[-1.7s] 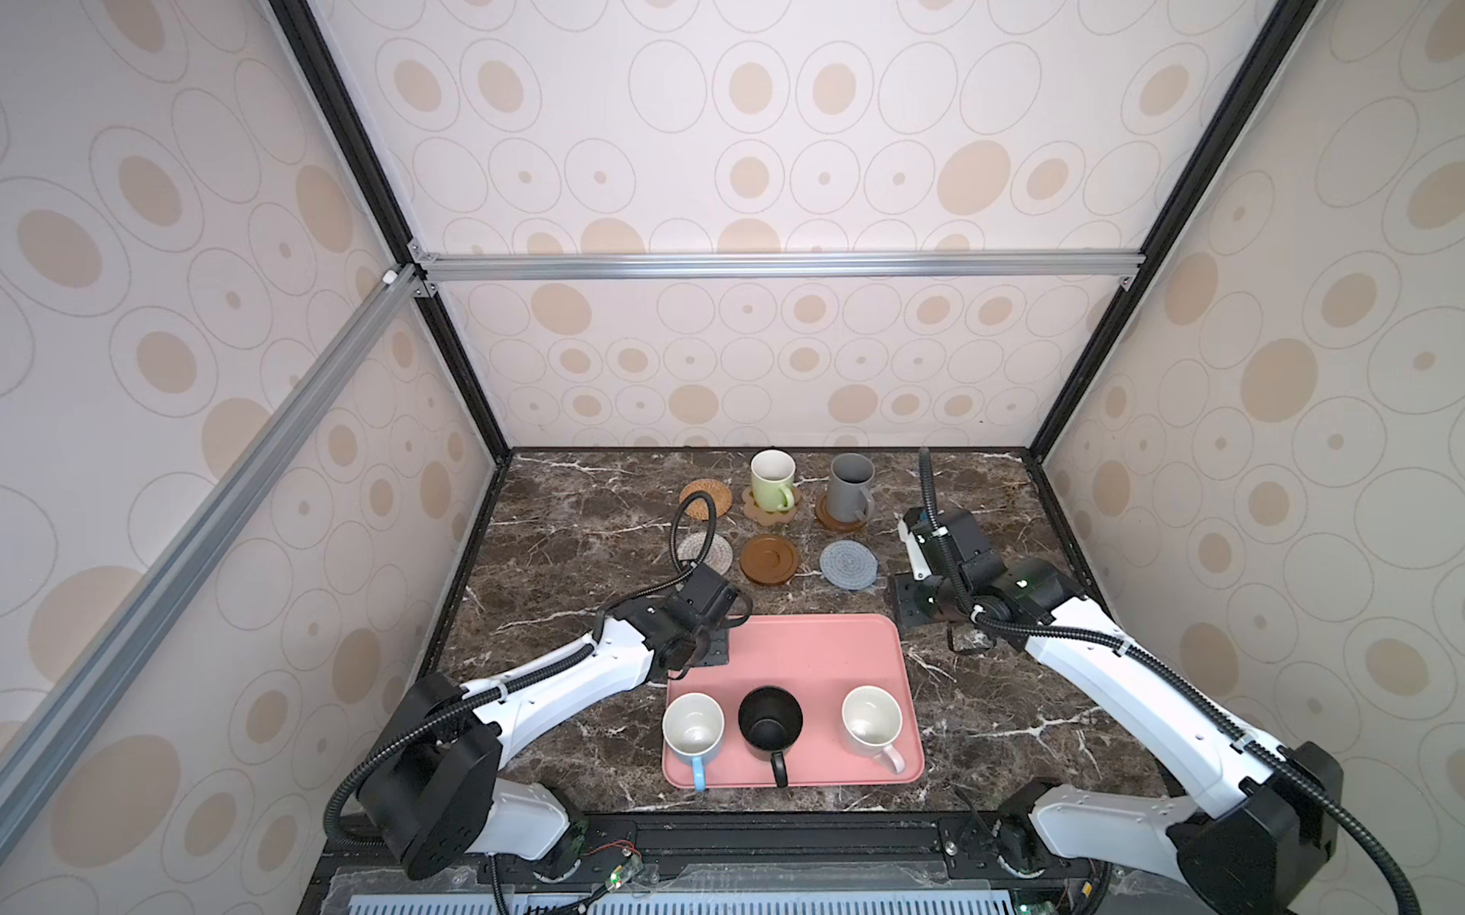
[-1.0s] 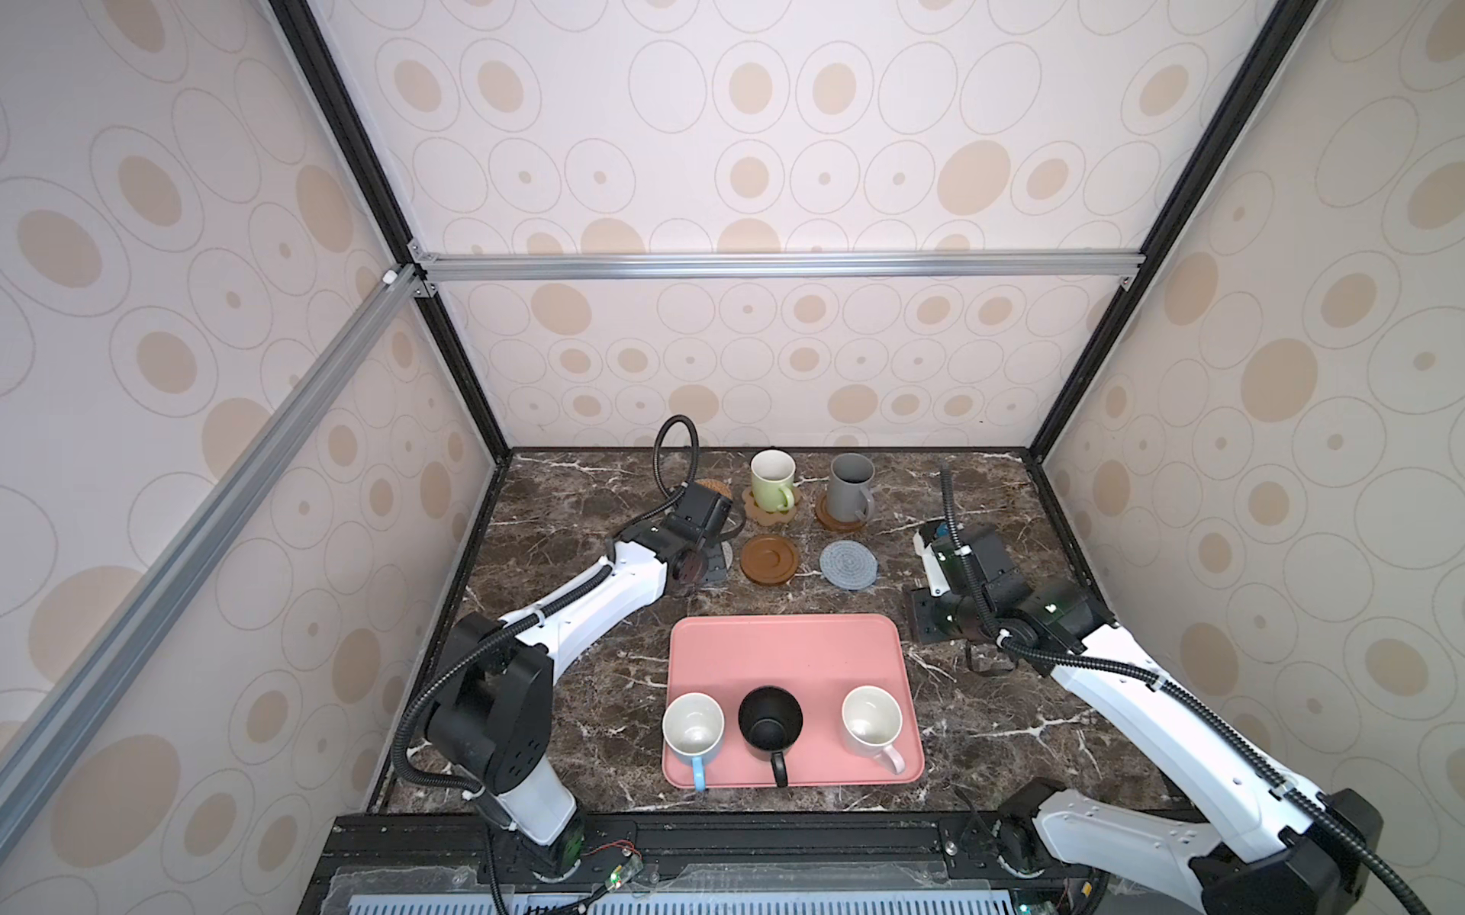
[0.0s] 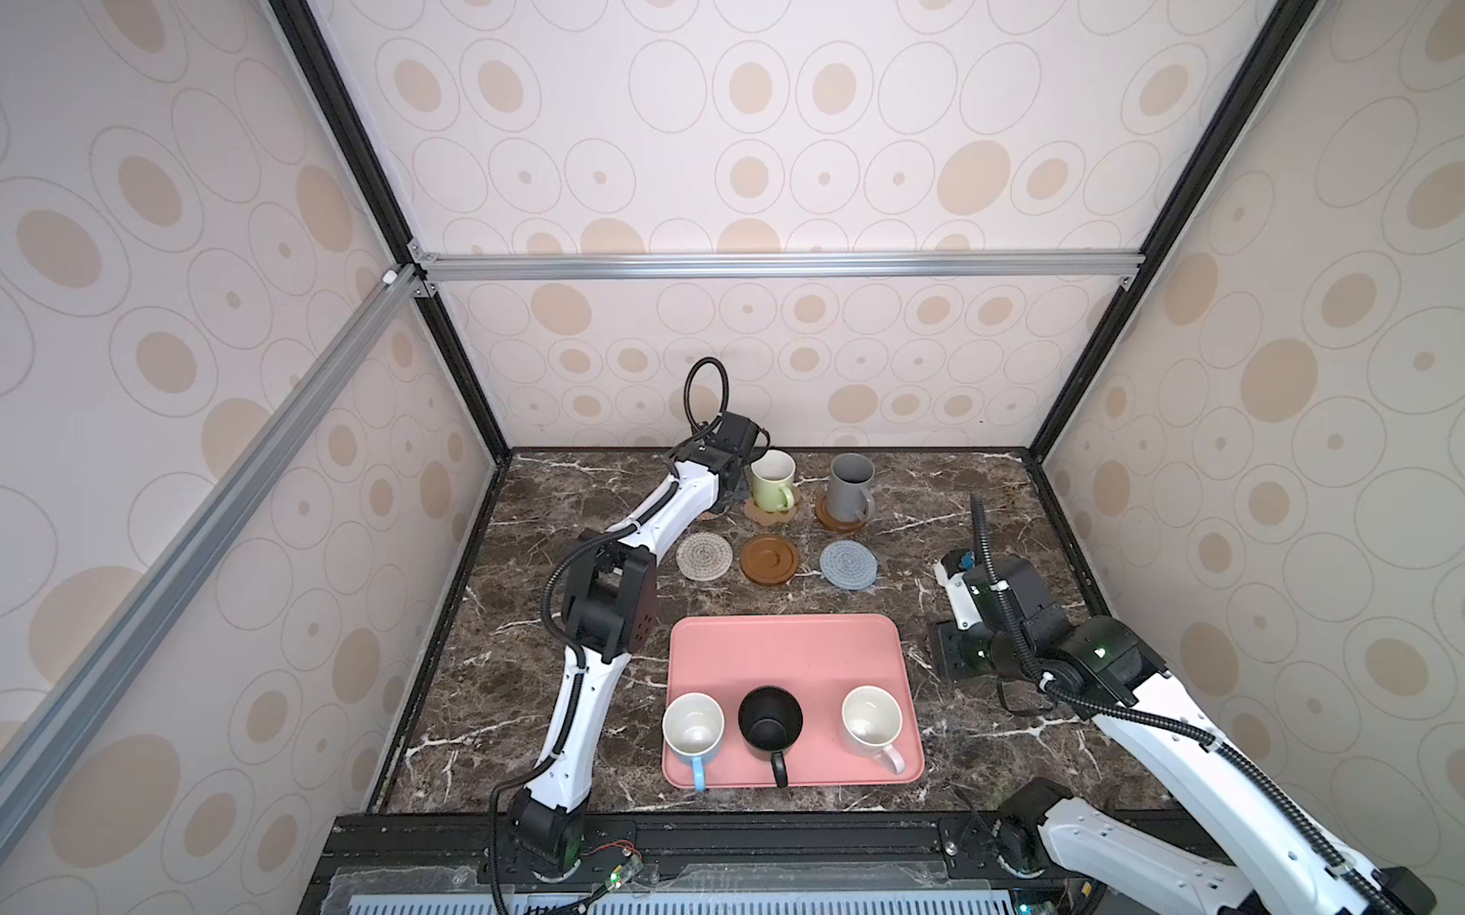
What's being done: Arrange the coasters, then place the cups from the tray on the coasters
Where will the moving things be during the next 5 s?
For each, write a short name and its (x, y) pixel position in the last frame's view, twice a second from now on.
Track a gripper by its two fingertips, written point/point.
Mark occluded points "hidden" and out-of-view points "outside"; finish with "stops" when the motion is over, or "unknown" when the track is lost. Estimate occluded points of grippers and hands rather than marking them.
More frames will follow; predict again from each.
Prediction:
robot's left gripper: (709, 491)/(718, 489) (701, 491)/(709, 488) (704, 498)/(712, 495) (705, 498)/(713, 495) (704, 499)/(718, 495) (709, 499)/(726, 494) (713, 497)/(730, 491) (707, 499)/(730, 492) (699, 520)/(726, 511) (688, 545)/(719, 538) (684, 562)/(716, 556)
robot's right gripper: (921, 642)/(953, 637) (921, 644)/(954, 639) (921, 644)/(953, 639) (920, 647)/(953, 641) (920, 647)/(953, 642) (921, 647)/(953, 642) (923, 648)/(956, 643) (924, 651)/(957, 647) (927, 664)/(962, 662) (909, 684)/(944, 684) (892, 718)/(929, 711)

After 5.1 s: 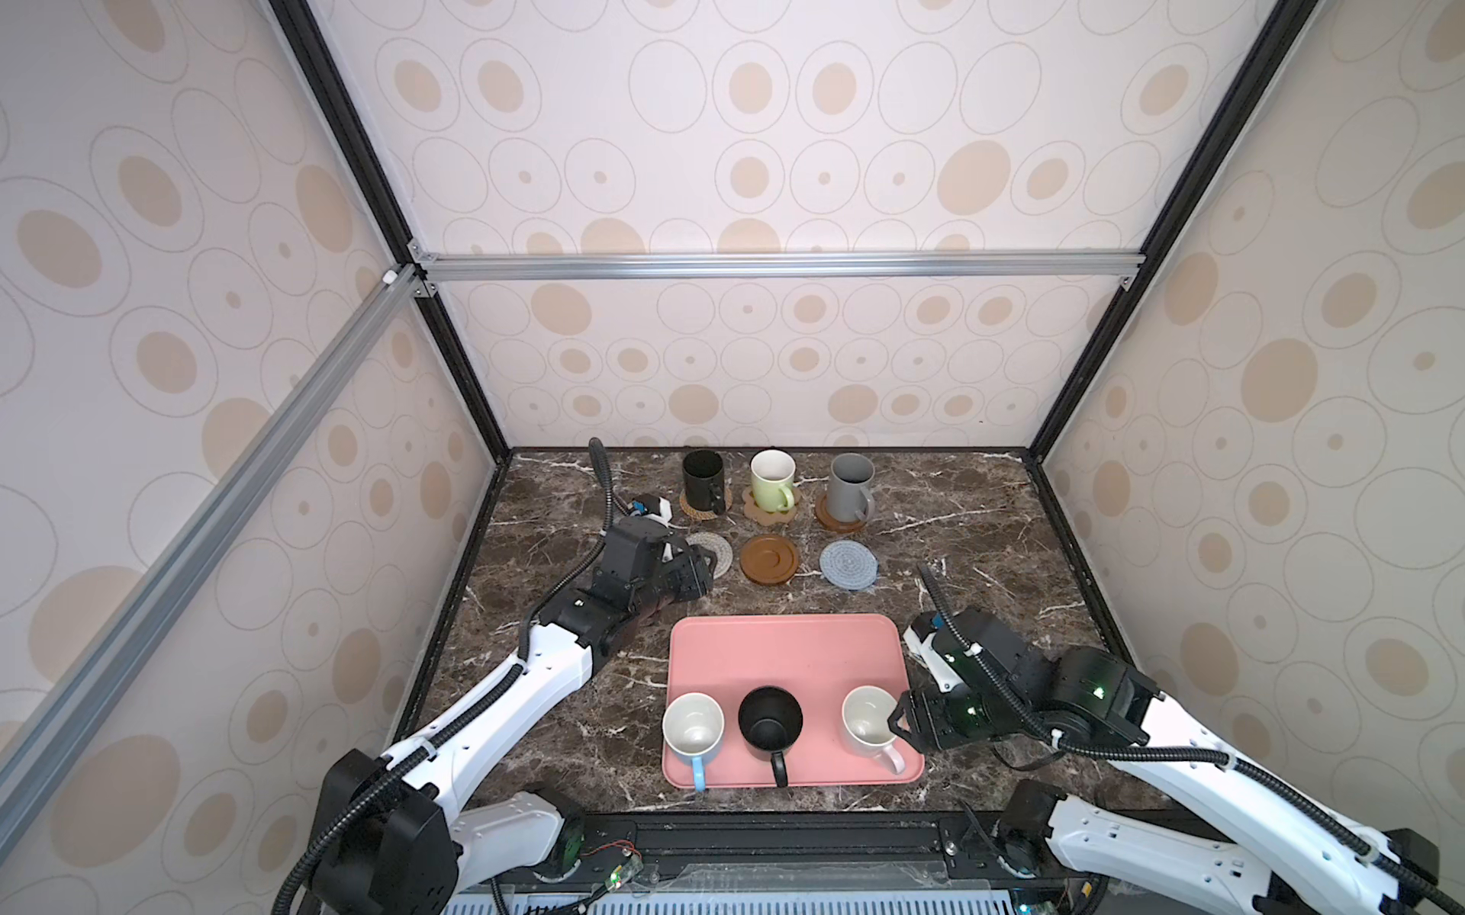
pale pink mug: (872, 721) (872, 721) (872, 721) (871, 714) (869, 704) (868, 698) (868, 695) (870, 686) (868, 678) (863, 663) (872, 618)
robot's right gripper: (892, 724)/(930, 716) (891, 740)/(930, 732) (877, 759)/(917, 745) (878, 752)/(907, 743) (877, 736)/(894, 731) (872, 733)/(883, 729) (873, 730)/(884, 726) (879, 719)/(889, 716) (878, 713)/(889, 709) (873, 694)/(883, 690) (883, 650)/(892, 646)

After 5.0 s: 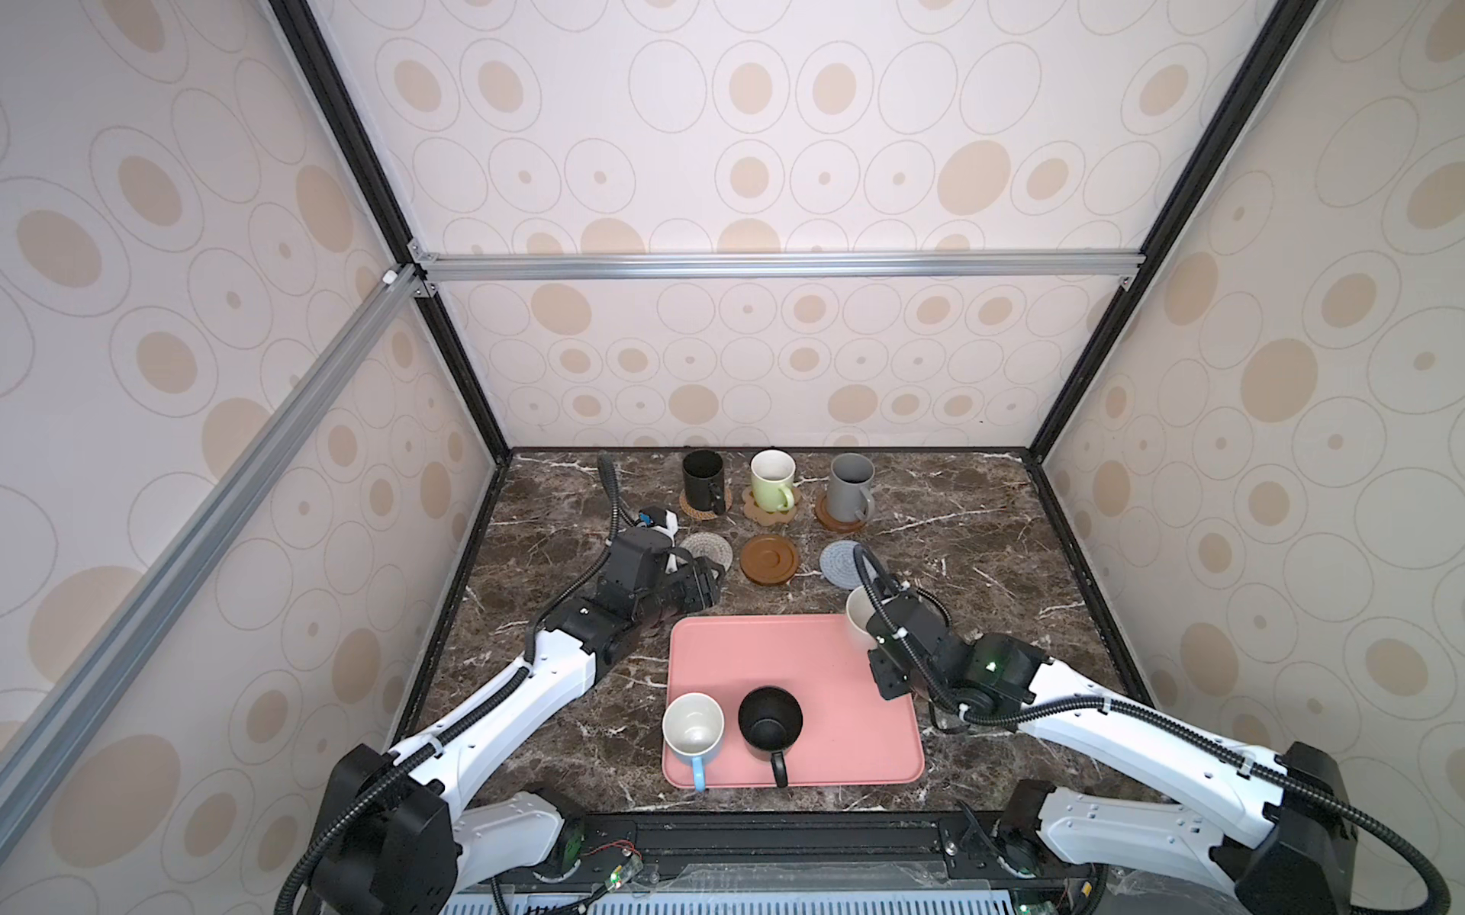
pale pink mug: (872, 618) (863, 572) (858, 556) (853, 541) stops
robot's right gripper: (883, 650)/(892, 646) (876, 596)/(885, 592) (868, 566)/(875, 562) (864, 555)/(871, 552) (865, 559)/(872, 556) (865, 557)/(872, 554) (865, 560)/(872, 556) (862, 566)/(876, 560) (867, 559)/(887, 551) (879, 550)/(903, 542) (879, 573)/(905, 563)

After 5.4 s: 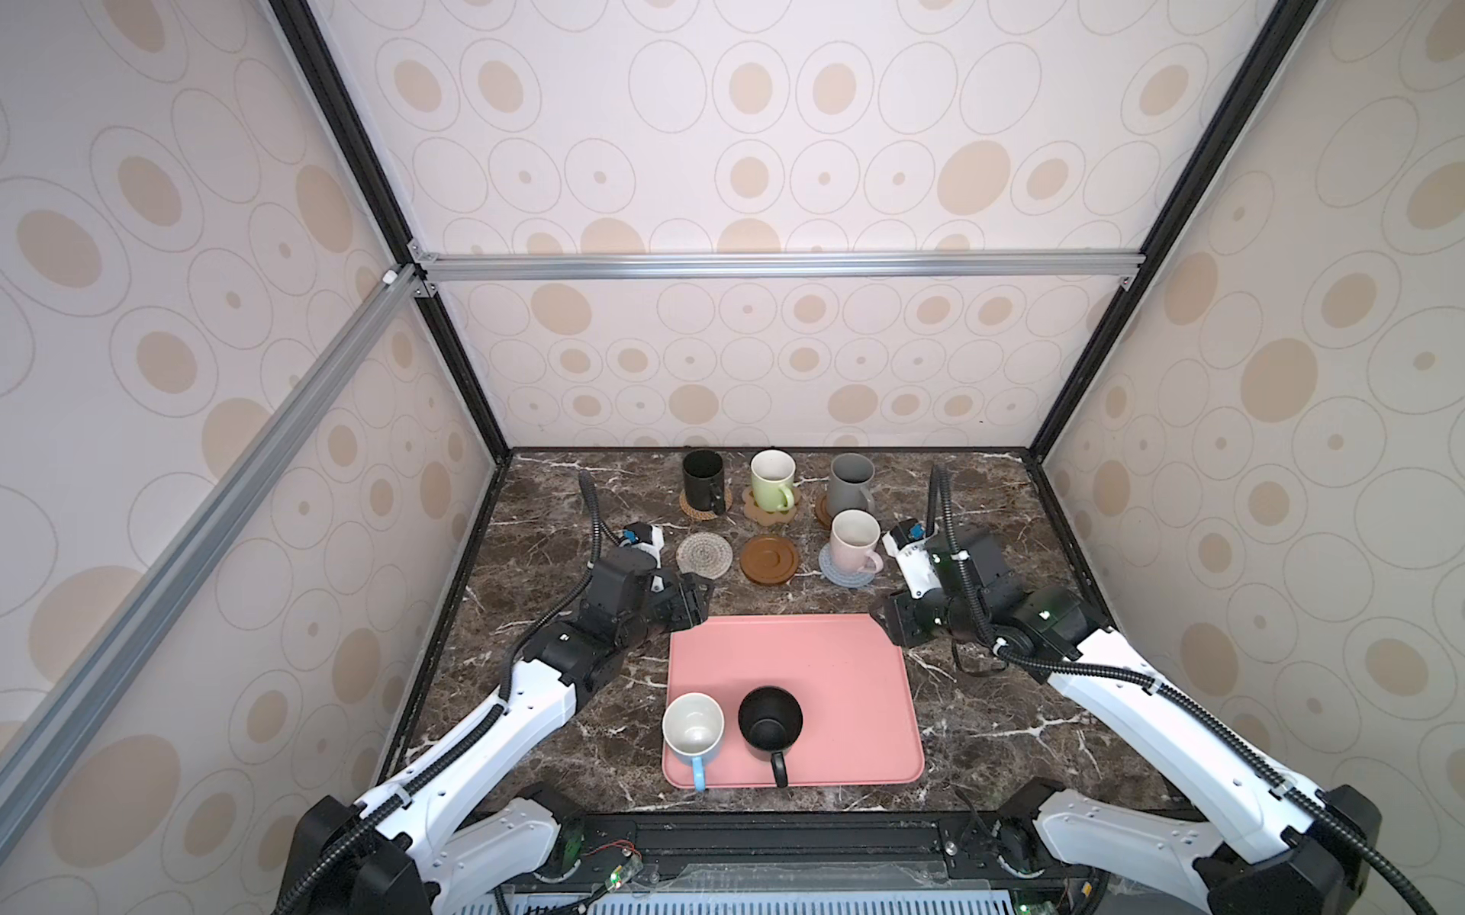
robot's left gripper: (677, 592)/(712, 585) (681, 593)/(716, 586) (683, 594)/(719, 587) (683, 595)/(719, 587) (682, 594)/(718, 587) (676, 595)/(713, 588) (671, 603)/(709, 595) (670, 603)/(710, 594) (666, 602)/(709, 593) (654, 605)/(702, 592) (645, 607)/(698, 591)
robot's right gripper: (871, 611)/(898, 601) (857, 643)/(886, 633) (854, 660)/(885, 652) (849, 678)/(880, 669) (810, 716)/(842, 703) (792, 750)/(826, 734) (781, 767)/(815, 750) stops

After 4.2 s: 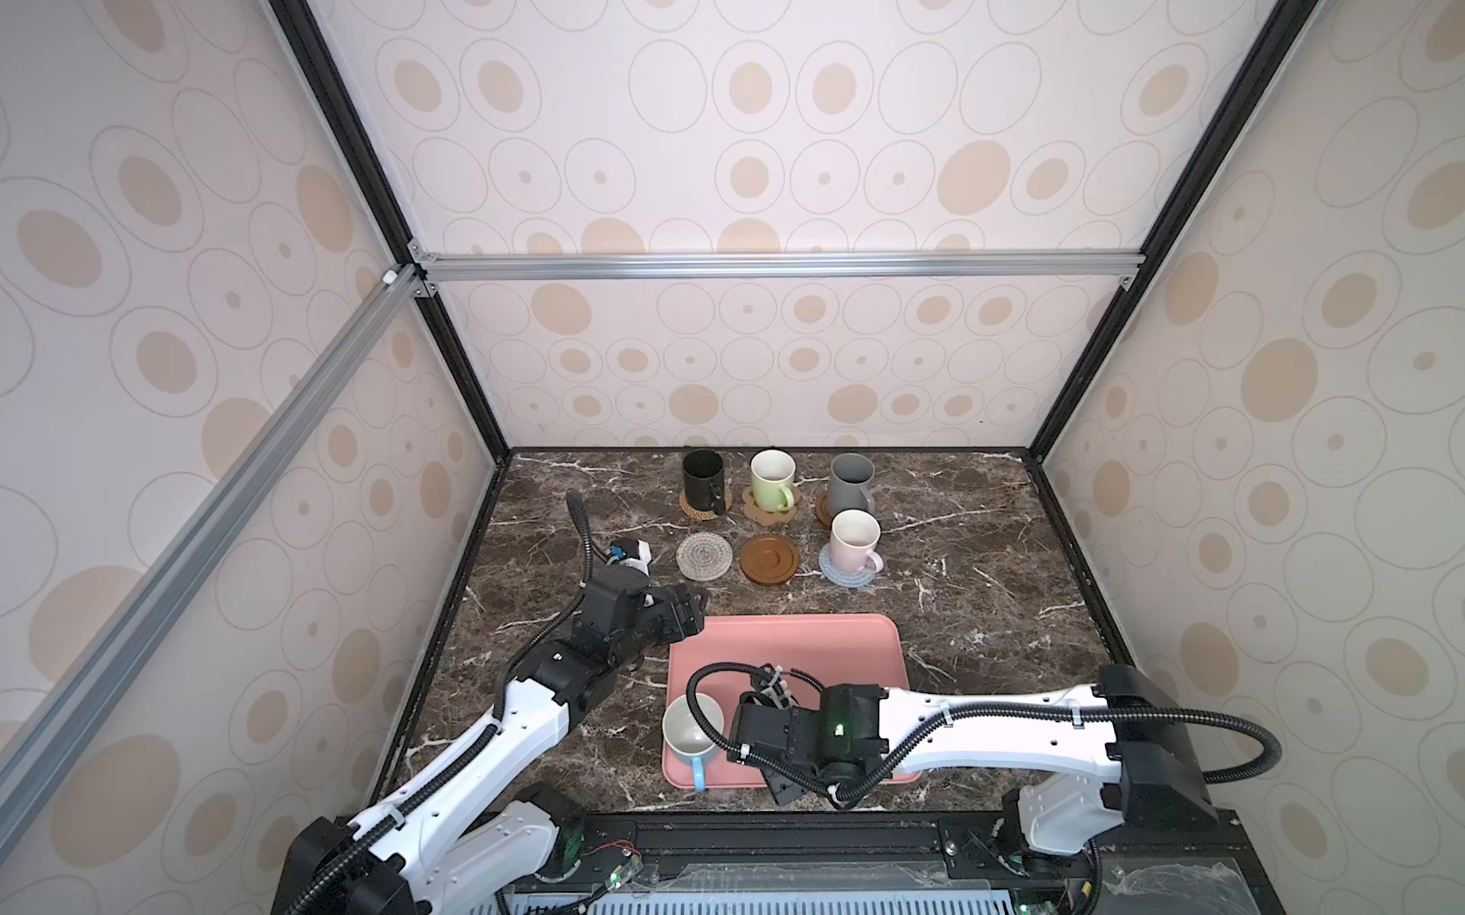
black mug with white base: (771, 723) (771, 721) (771, 719) (770, 716) (769, 713) (770, 710) (772, 702) (773, 676) (773, 628) (772, 580) (769, 553)
robot's left gripper: (660, 605)/(705, 593) (650, 606)/(700, 591) (644, 608)/(696, 592) (645, 610)/(697, 594) (644, 608)/(696, 592) (643, 606)/(695, 590) (641, 606)/(693, 590) stops
robot's right gripper: (771, 771)/(805, 753) (771, 767)/(806, 748) (776, 760)/(810, 742) (780, 752)/(808, 738) (784, 751)/(798, 743) (785, 748)/(795, 742) (793, 739)/(803, 733) (800, 721)/(810, 715) (805, 650)/(815, 646) (794, 600)/(804, 595) (784, 568)/(792, 563)

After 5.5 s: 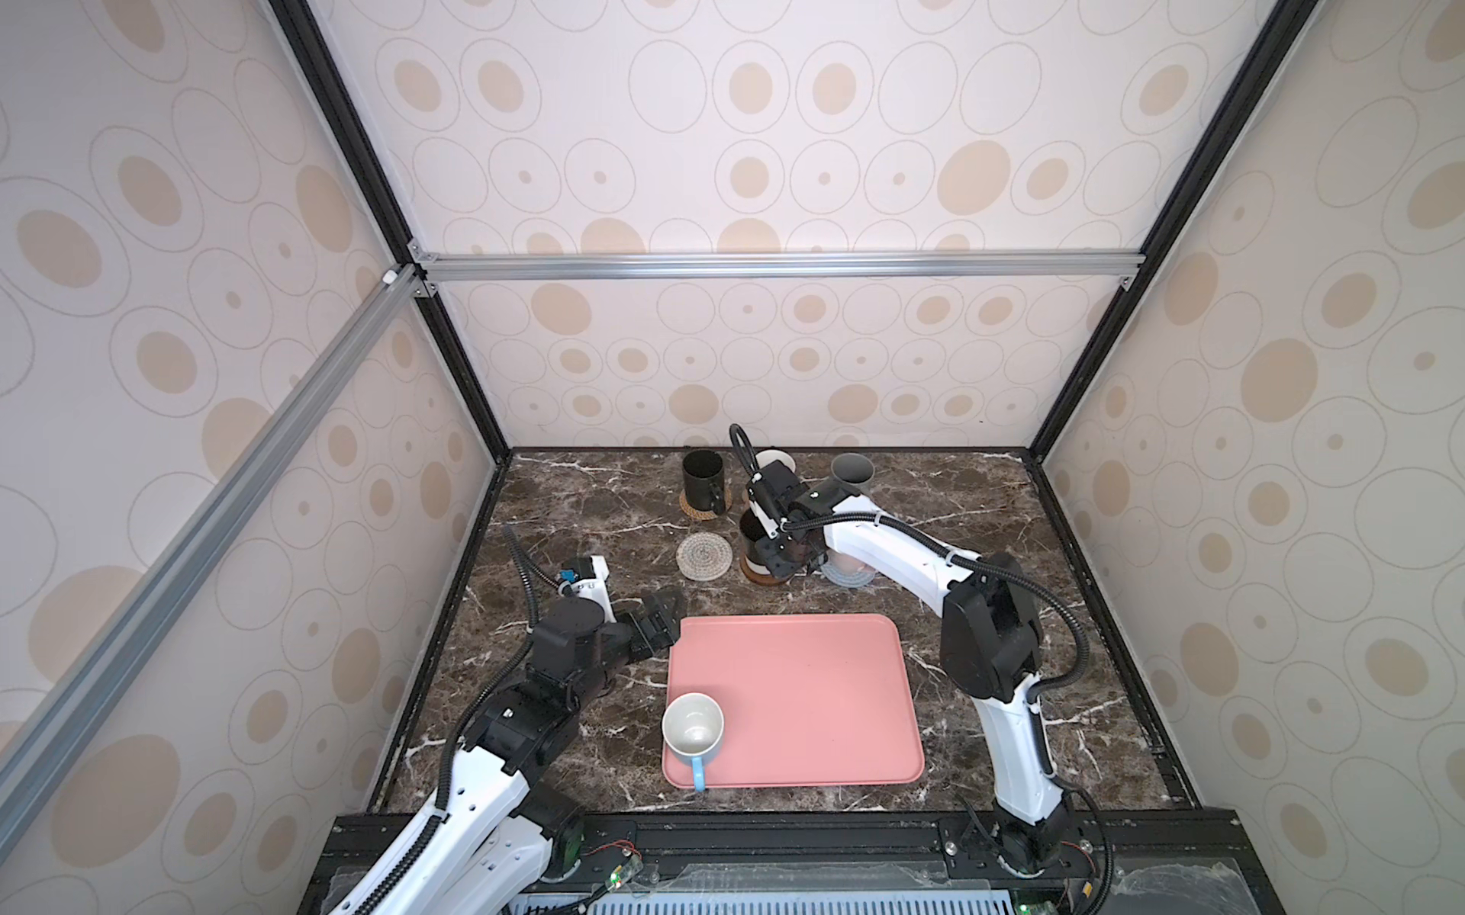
robot's right gripper: (779, 562)/(787, 558) (782, 561)/(790, 557) (780, 560)/(789, 556) (780, 561)/(788, 557) (781, 562)/(789, 558) (782, 562)/(790, 558) (782, 563)/(790, 559) (782, 564)/(791, 559) (779, 569)/(797, 559) (779, 564)/(803, 552) (797, 543)/(825, 531)

